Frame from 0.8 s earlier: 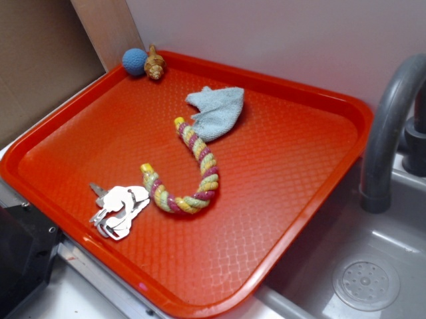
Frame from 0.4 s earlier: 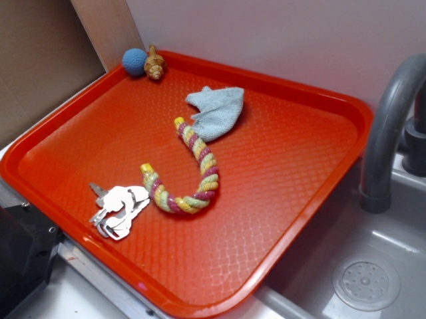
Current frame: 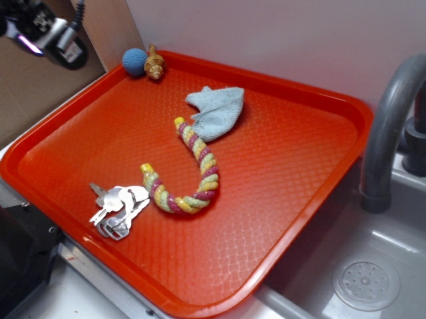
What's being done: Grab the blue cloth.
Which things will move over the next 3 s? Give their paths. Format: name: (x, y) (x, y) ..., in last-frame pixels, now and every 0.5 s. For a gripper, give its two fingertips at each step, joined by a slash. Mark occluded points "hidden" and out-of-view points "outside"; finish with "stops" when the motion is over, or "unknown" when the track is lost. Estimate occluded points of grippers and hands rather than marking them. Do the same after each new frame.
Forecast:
light blue cloth: (217, 112) (217, 112) (219, 111) (223, 111) (228, 110) (202, 94) (151, 49)
robot's right gripper: (51, 43)/(80, 52) (70, 48)/(94, 56) (103, 58)/(130, 68) (201, 97)/(230, 117) (233, 108)/(258, 125) (208, 108)/(222, 115) (135, 47)/(145, 48)

